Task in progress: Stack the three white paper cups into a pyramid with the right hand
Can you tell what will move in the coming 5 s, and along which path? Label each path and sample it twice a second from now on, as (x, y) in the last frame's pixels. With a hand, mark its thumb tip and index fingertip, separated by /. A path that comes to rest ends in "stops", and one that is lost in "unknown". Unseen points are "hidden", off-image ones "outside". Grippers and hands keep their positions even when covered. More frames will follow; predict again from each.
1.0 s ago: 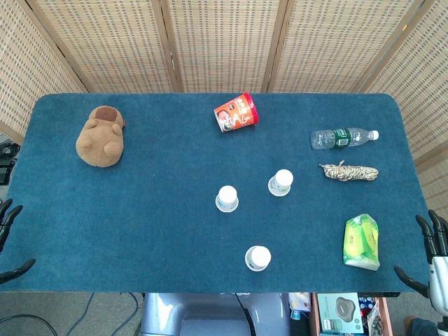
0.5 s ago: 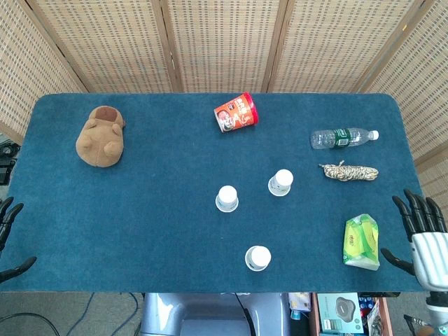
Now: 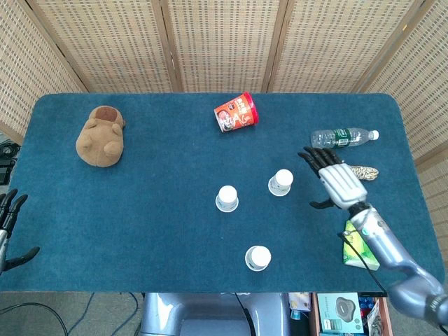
white paper cup: (281, 183) (281, 183) (279, 185) (268, 195) (256, 197) (253, 197) stops
left robot hand: (38, 248)/(27, 196) (34, 242)/(19, 190) stops
right robot hand: (310, 204)/(298, 153) (287, 193)/(276, 160) (283, 191)/(279, 170) (273, 202)/(268, 180) (262, 204)/(255, 183) (258, 203)/(251, 183) (255, 208)/(242, 181) (258, 218)/(236, 179) (267, 255)/(238, 223) (269, 270)/(243, 245) (263, 260)/(248, 242)

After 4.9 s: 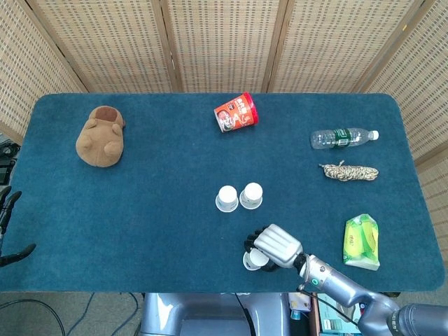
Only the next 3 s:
white paper cup: (255, 258) (258, 217) (252, 195) (246, 190) stops
right robot hand: (262, 268)/(247, 251) (264, 228)/(254, 206) (255, 205)/(247, 183) (247, 199)/(239, 178) (244, 199)/(236, 178) (246, 199)/(234, 174) (248, 201)/(228, 162)

